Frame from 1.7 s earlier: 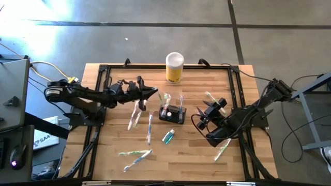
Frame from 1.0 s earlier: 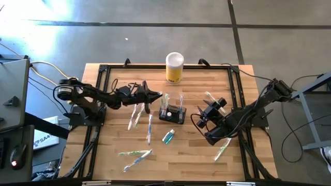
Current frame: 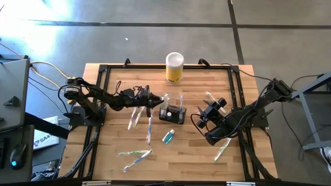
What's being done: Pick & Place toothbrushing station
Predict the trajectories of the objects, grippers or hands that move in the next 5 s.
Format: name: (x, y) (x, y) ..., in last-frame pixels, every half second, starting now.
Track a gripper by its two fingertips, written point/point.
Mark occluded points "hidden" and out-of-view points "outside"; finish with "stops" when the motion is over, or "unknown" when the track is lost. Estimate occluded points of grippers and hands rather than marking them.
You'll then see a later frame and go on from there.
robot's left gripper: (164, 99)/(164, 101) (163, 98)/(163, 103) (159, 101)/(158, 106) (147, 114)/(146, 119) (144, 120)/(145, 124) stops
robot's right gripper: (198, 106)/(203, 100) (198, 106)/(203, 101) (194, 115)/(197, 108) (181, 135)/(181, 127) (176, 140)/(173, 133) (175, 140)/(172, 132) (176, 141)/(171, 132) (176, 136)/(170, 129) (177, 141)/(170, 134) (178, 142)/(171, 135) (176, 135)/(169, 129)

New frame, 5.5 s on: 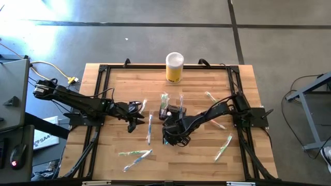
teal toothpaste tube: (169, 137) (169, 138) (169, 134) (171, 127) (172, 119) (174, 109) (176, 110) (176, 111) (176, 112) stops
robot's right gripper: (177, 135)/(171, 131) (176, 134)/(174, 132) (175, 128)/(173, 127) (171, 122)/(169, 121) (175, 115)/(173, 114) (179, 104)/(176, 103) (181, 104)/(178, 103) (180, 105)/(178, 104) (180, 106)/(177, 106) stops

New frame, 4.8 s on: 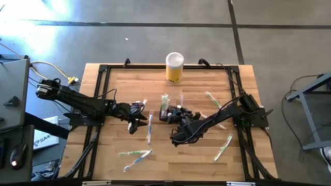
robot's right gripper: (180, 107)/(177, 107) (181, 108)/(177, 108) (180, 108)/(176, 108) (180, 106)/(176, 106) (180, 99)/(179, 97) (198, 96)/(201, 92) (216, 94)/(220, 92) (210, 96)/(213, 94) (210, 100)/(213, 97) stops

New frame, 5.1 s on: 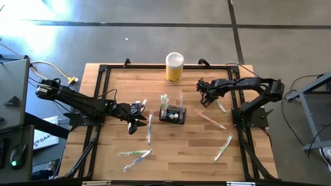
green wrapped toothbrush: (217, 102) (218, 102) (218, 102) (218, 103) (205, 103) (193, 108) (185, 107) (183, 107) (182, 108) stops
robot's right gripper: (210, 98)/(213, 95) (213, 96)/(215, 94) (213, 98)/(216, 97) (215, 98)/(215, 98) (199, 100)/(199, 100) (185, 105)/(185, 105) (180, 103)/(180, 103) (182, 103)/(182, 103) (182, 105)/(182, 105) (181, 108)/(181, 108) (183, 109)/(183, 109)

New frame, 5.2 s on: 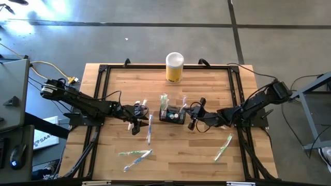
pink wrapped toothbrush: (133, 115) (133, 115) (133, 115) (133, 115) (133, 115) (132, 115) (134, 113) (142, 113) (156, 119) (152, 127) (164, 129)
robot's left gripper: (149, 120)/(149, 125) (148, 120)/(149, 125) (142, 113)/(143, 117) (133, 107)/(136, 110) (132, 109)/(136, 111) (133, 109)/(134, 109) (141, 107)/(141, 107) (143, 109)/(143, 109) (157, 118)/(157, 118) (155, 127)/(155, 127) (166, 130)/(166, 130)
robot's right gripper: (183, 109)/(184, 108) (183, 113)/(186, 106) (188, 120)/(190, 112) (187, 117)/(189, 110) (187, 118)/(189, 111) (188, 119)/(189, 112) (187, 115)/(189, 108) (185, 111)/(187, 106) (184, 113)/(186, 108) (188, 128)/(188, 121) (187, 128)/(187, 120)

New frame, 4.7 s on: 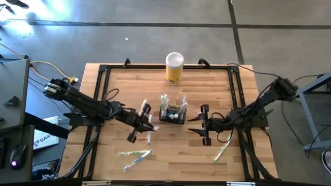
pink wrapped toothbrush: (154, 129) (171, 129) (173, 128) (174, 127) (175, 126) (176, 125) (176, 124) (176, 123) (176, 122) (179, 126) (187, 119)
robot's left gripper: (157, 130)/(157, 130) (173, 130)/(173, 130) (177, 128)/(177, 128) (177, 126)/(177, 126) (177, 124)/(177, 124) (177, 123)/(177, 123) (177, 122)/(177, 122) (177, 122)/(177, 122) (177, 121)/(177, 123) (177, 121)/(176, 131) (172, 116)/(172, 127)
robot's right gripper: (188, 129)/(188, 122) (185, 129)/(185, 119) (177, 129)/(177, 118) (177, 133)/(177, 122) (176, 128)/(175, 118) (175, 126)/(174, 119) (174, 124)/(174, 117) (174, 123)/(174, 119) (174, 123)/(174, 121) (176, 126)/(177, 124) (185, 117)/(185, 116)

